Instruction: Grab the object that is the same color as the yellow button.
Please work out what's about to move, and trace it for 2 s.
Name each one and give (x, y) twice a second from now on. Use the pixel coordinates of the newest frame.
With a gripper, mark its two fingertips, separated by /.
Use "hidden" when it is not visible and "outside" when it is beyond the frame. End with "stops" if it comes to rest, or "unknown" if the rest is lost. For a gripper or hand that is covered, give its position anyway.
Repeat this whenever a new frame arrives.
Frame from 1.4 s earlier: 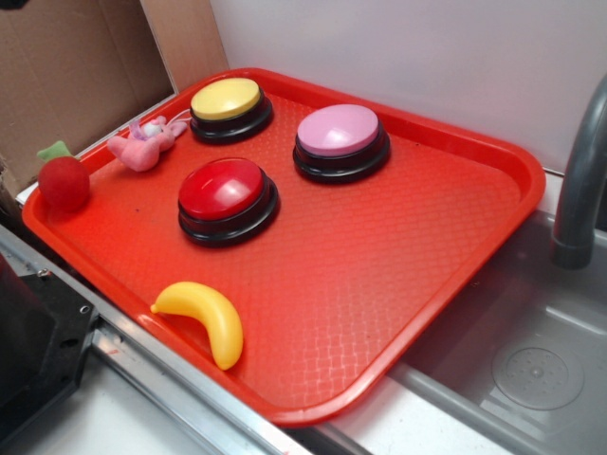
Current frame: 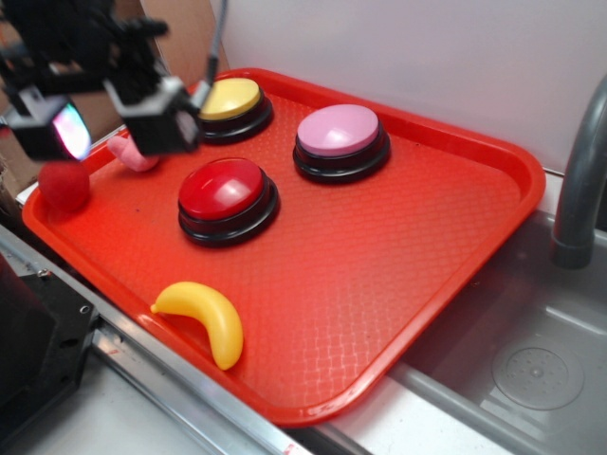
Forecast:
yellow toy banana: (211, 315) (211, 315) (216, 309) (238, 305) (231, 280)
robot's right gripper: (90, 164)/(176, 154) (171, 289)/(259, 273) (205, 334)/(290, 327) (222, 329)/(302, 322) (225, 313)/(275, 312)

